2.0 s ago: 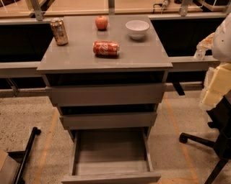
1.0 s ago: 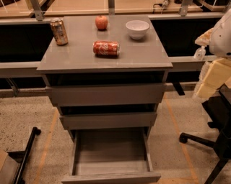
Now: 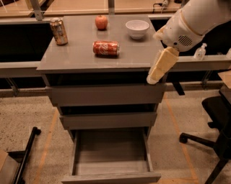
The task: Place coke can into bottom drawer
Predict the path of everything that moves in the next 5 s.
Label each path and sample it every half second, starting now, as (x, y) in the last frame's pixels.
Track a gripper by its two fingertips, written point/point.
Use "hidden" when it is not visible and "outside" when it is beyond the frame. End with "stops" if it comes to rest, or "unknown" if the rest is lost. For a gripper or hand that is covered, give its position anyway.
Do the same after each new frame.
robot gripper: (151, 82)/(153, 37) (141, 71)/(143, 31) (139, 64)/(140, 23) (133, 64)/(137, 26) (128, 63)/(134, 27) (123, 61)/(130, 28) (119, 60)/(127, 28) (113, 58)/(121, 27) (108, 57)/(117, 28) (105, 58)/(113, 34) (104, 55)/(109, 41)

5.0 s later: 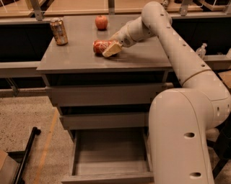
red coke can: (106, 48) (106, 47) (107, 49) (109, 52) (110, 57) (112, 65) (116, 70) (115, 81) (115, 91) (115, 103) (114, 109)
robot gripper: (104, 55)/(109, 41) (105, 54)/(109, 40) (107, 56)/(111, 42) (110, 59)/(113, 45) (112, 66)/(114, 50) (114, 74)/(116, 56) (119, 80)/(118, 60) (118, 90)/(117, 71) (117, 100)/(115, 82) (117, 111)/(115, 94) (116, 118)/(115, 101)

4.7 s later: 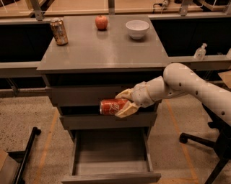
red coke can: (115, 107) (114, 110) (113, 118) (114, 127) (114, 132) (113, 135) (113, 139) (113, 143) (111, 146) (109, 149) (108, 152)
robot gripper: (117, 115)/(116, 98) (116, 119)/(114, 102) (115, 127)/(114, 110) (115, 135)/(115, 119) (115, 139)/(116, 125) (114, 142)/(114, 127) (114, 146)/(114, 132) (114, 150)/(114, 137) (112, 152)/(112, 140) (110, 155)/(110, 143) (109, 158)/(109, 146)

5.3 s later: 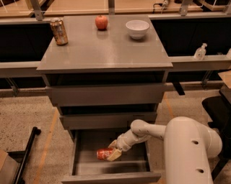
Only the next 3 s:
red coke can: (107, 154) (107, 156) (107, 157) stops
robot gripper: (108, 160)/(108, 147) (108, 161)/(108, 149) (109, 162)/(109, 150) (109, 163)/(110, 151) (109, 164)/(111, 152) (110, 164)/(111, 152) (109, 163)/(112, 150)

